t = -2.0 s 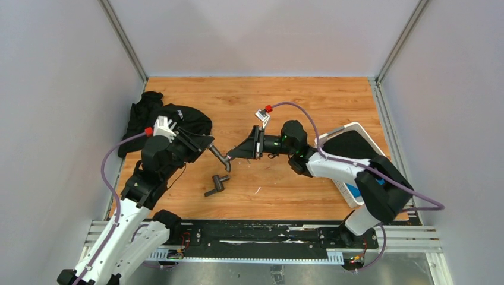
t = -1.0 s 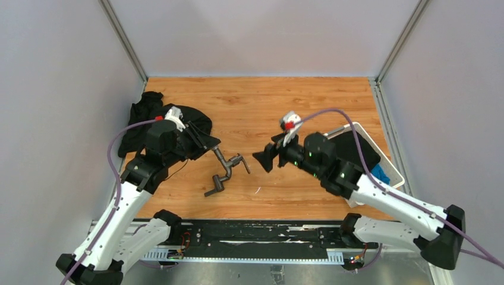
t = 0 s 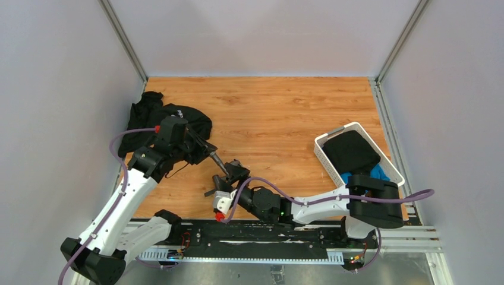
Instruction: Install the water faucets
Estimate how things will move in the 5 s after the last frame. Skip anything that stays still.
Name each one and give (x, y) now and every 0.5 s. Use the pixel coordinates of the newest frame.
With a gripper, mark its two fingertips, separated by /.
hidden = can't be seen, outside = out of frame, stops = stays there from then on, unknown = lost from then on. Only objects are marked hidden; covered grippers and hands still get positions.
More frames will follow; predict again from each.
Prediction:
metal faucet with lever handle: (225, 166) (224, 165) (228, 161) (230, 159) (226, 163) (222, 165) (220, 165) (221, 160) (223, 158) (219, 163) (215, 163)
robot's left gripper: (212, 152)/(215, 147) (210, 152)/(214, 147) (218, 139)/(220, 136) (222, 143)/(224, 142) (211, 142)/(213, 139) (205, 148)/(207, 144) (204, 150)/(206, 146) (207, 145)/(208, 141) (210, 142)/(212, 139) (204, 149)/(206, 146) (201, 145)/(204, 141)
robot's right gripper: (220, 178)/(225, 163) (217, 166)/(219, 162) (226, 154)/(228, 150) (226, 175)/(228, 169) (233, 174)/(249, 155) (221, 176)/(236, 156) (216, 173)/(223, 164) (221, 165)/(223, 162) (226, 162)/(225, 165) (241, 155)/(250, 155) (240, 186)/(253, 161)

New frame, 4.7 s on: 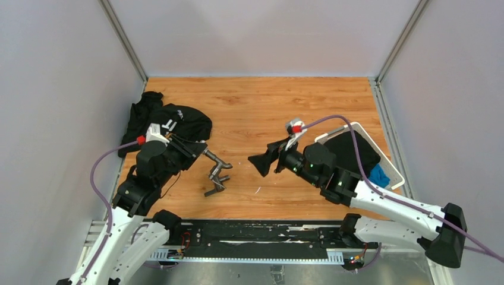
metal faucet with lever handle: (216, 165) (215, 162) (213, 164) (214, 163) (216, 161) (220, 156) (226, 155) (223, 154) (218, 155) (213, 159) (212, 161)
robot's left gripper: (202, 147)/(205, 144) (201, 144)/(204, 139) (200, 147)/(203, 143) (200, 147)/(204, 143) (202, 146)/(205, 142) (207, 142)/(209, 138) (216, 140)/(218, 137) (209, 136)/(210, 134) (200, 135)/(202, 133) (193, 141)/(196, 137) (194, 145)/(197, 141)
robot's right gripper: (249, 157)/(266, 145) (234, 184)/(241, 163) (220, 176)/(225, 161) (213, 168)/(217, 161) (215, 166)/(218, 161) (219, 163)/(223, 155) (230, 162)/(233, 157) (224, 157)/(224, 156) (229, 160)/(230, 158) (236, 169)/(249, 150) (215, 185)/(224, 161)

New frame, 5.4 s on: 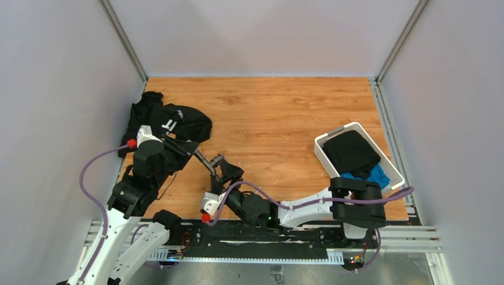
robot's left gripper: (194, 147)/(196, 143) (194, 147)/(197, 142) (204, 139)/(206, 136) (209, 140)/(210, 137) (208, 144)/(209, 142) (201, 151)/(202, 147) stops
robot's right gripper: (212, 177)/(220, 160) (214, 165)/(216, 163) (222, 163)/(225, 159) (225, 169)/(227, 166) (224, 163)/(225, 164) (239, 169)/(251, 156) (234, 191)/(236, 167) (219, 174)/(222, 158) (214, 175)/(216, 161) (224, 181)/(223, 168) (215, 181)/(212, 170)

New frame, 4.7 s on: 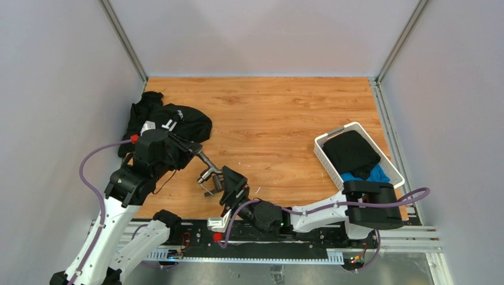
metal faucet with lever handle: (208, 168) (208, 168) (209, 165) (219, 154) (218, 154) (215, 155) (214, 156) (214, 155) stops
robot's left gripper: (197, 149)/(200, 145) (199, 150)/(202, 145) (199, 147)/(202, 143) (204, 140)/(205, 135) (203, 138)/(204, 135) (194, 141)/(196, 138) (194, 144)/(196, 140) (194, 147)/(196, 142) (196, 145)/(197, 141) (197, 145)/(199, 140) (204, 141)/(205, 137)
robot's right gripper: (223, 181)/(222, 168) (211, 173)/(211, 165) (213, 164)/(214, 161) (216, 160)/(219, 155) (217, 159)/(218, 159) (236, 163)/(238, 165) (231, 184)/(245, 162) (223, 175)/(225, 164) (217, 159)/(221, 152) (217, 159)/(218, 156) (221, 160)/(224, 155)

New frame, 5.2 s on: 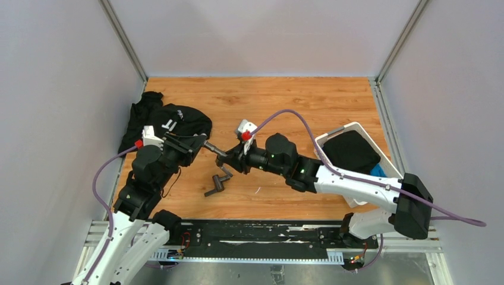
metal faucet with lever handle: (219, 155) (207, 159) (208, 164) (205, 166) (206, 167) (206, 167) (206, 165) (209, 159) (218, 148) (217, 148) (214, 152)
robot's right gripper: (221, 159)/(223, 155) (212, 166)/(212, 165) (219, 172)/(219, 166) (231, 178)/(242, 156) (227, 188)/(228, 167) (210, 180)/(210, 169) (206, 168)/(207, 166) (211, 162)/(213, 159) (221, 155)/(223, 153) (225, 154)/(229, 154) (236, 168)/(248, 149)

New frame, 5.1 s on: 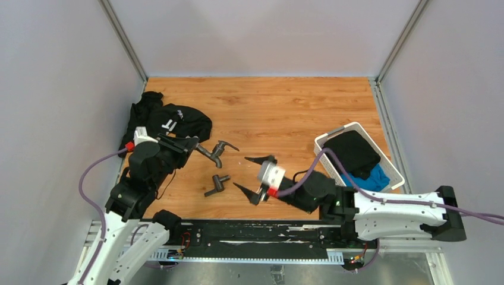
metal faucet with lever handle: (213, 152) (215, 155) (216, 158) (218, 160) (219, 162) (221, 162) (231, 154) (244, 144) (246, 145) stops
robot's left gripper: (195, 143)/(196, 138) (196, 150)/(199, 145) (198, 151)/(200, 146) (198, 151)/(200, 146) (203, 151)/(205, 146) (203, 155)/(205, 149) (202, 150)/(207, 135) (205, 150)/(219, 143) (201, 158)/(219, 152) (192, 163)/(211, 155) (184, 163)/(205, 153)
robot's right gripper: (234, 179)/(245, 156) (224, 178)/(222, 167) (214, 167)/(212, 163) (214, 162)/(214, 160) (217, 164)/(219, 158) (218, 166)/(221, 159) (231, 156)/(235, 151) (247, 138)/(250, 134) (246, 145)/(249, 145) (254, 121)/(270, 117) (245, 150)/(263, 145)

